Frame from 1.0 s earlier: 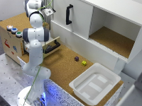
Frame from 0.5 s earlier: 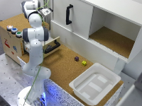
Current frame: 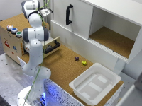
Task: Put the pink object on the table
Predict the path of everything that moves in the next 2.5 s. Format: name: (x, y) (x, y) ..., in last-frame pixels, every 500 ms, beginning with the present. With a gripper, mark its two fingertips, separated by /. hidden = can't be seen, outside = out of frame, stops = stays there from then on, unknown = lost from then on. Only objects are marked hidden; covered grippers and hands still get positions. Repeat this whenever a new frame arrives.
pink block: hidden hidden (49, 25) (57, 35) (62, 41) (66, 46)
gripper: (39, 22)/(36, 23) (42, 19)/(39, 19) (51, 22)/(49, 22) (60, 33)/(57, 32) (68, 41)/(65, 40) (70, 44)/(67, 43)

